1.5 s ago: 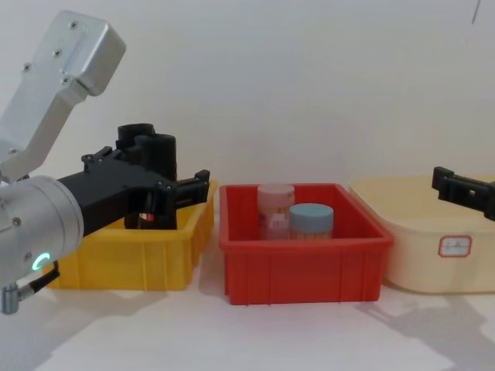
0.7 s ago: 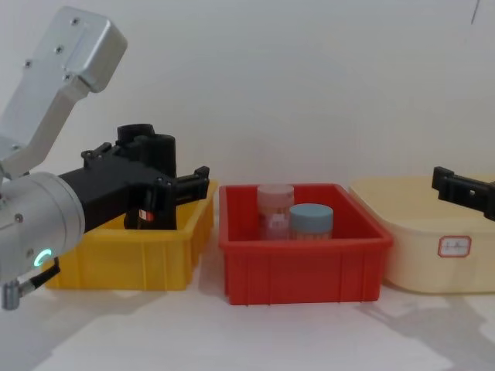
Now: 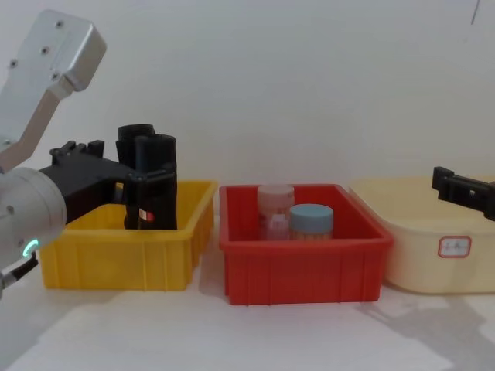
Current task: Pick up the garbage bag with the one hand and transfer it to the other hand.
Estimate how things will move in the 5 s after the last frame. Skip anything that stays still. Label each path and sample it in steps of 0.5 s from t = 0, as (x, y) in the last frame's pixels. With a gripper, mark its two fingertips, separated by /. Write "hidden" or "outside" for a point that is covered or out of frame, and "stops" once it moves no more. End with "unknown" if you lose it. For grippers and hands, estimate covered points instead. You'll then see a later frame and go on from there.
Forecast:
black garbage bag roll: (157, 204) (159, 204) (161, 203) (164, 200) (168, 192) (190, 139) (236, 99) (309, 84) (385, 89) (439, 95) (460, 96)
left gripper: (97, 152)/(169, 179) (113, 152)/(183, 177) (129, 152)/(197, 176) (141, 147)/(202, 168) (146, 134)/(195, 153) (172, 77)/(221, 103) (220, 31)/(270, 62) (293, 15)/(346, 41) (365, 19)/(423, 37) (412, 24)/(475, 36) (432, 25)/(493, 35)

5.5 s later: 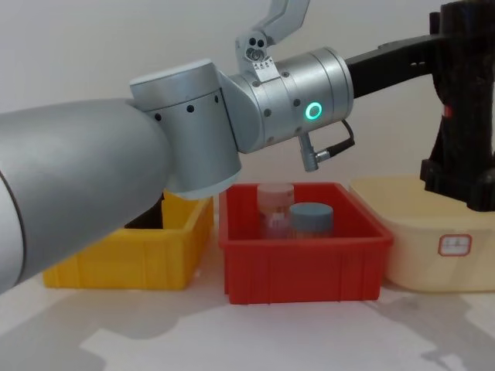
black garbage bag roll: (469, 96) (469, 96) (474, 92) (485, 109) (492, 153) (491, 180) (483, 220) (490, 229) stops
left gripper: (437, 26)/(493, 36) (438, 26)/(493, 36) (445, 22)/(493, 36) (457, 26)/(493, 37) (448, 40)/(493, 37) (448, 40)/(493, 37) (448, 40)/(493, 37) (440, 39)/(493, 35) (399, 32)/(472, 26) (339, 20)/(410, 21) (270, 6)/(340, 11)
right gripper: (425, 172)/(490, 163) (432, 152)/(492, 145) (437, 143)/(485, 137) (448, 141)/(486, 136) (472, 145)/(493, 141) (489, 152)/(493, 149) (489, 172)/(493, 169) outside outside (422, 108)/(471, 103) (352, 142)/(415, 132)

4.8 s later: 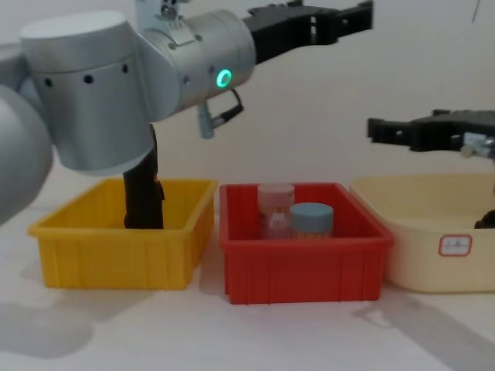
left gripper: (298, 11)/(369, 15) (228, 0)/(297, 6) (154, 0)/(222, 1) (89, 0)/(155, 0) (65, 0)/(130, 0) (60, 0)/(126, 0) (58, 0)/(124, 0) stops
right gripper: (372, 130)/(436, 120) (323, 159)/(384, 149) (306, 188)/(364, 176) (290, 213)/(347, 198) (283, 228)/(337, 212) (288, 222)/(332, 209) (295, 211)/(327, 203) (303, 201)/(322, 197) (303, 196)/(319, 192) (291, 195)/(325, 188) (282, 202)/(327, 192)

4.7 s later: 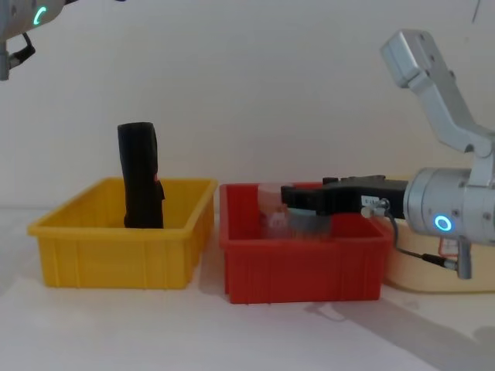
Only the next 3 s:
toothpick jar with blue lid: (309, 237) (309, 237) (308, 237) (311, 220) (314, 203) (365, 185) (416, 166)
right gripper: (285, 196)/(327, 187) (280, 206)/(327, 196) (275, 216)/(326, 204) (283, 194)/(328, 185) (292, 172)/(329, 165) (342, 153)/(380, 147) (393, 135)/(431, 130)

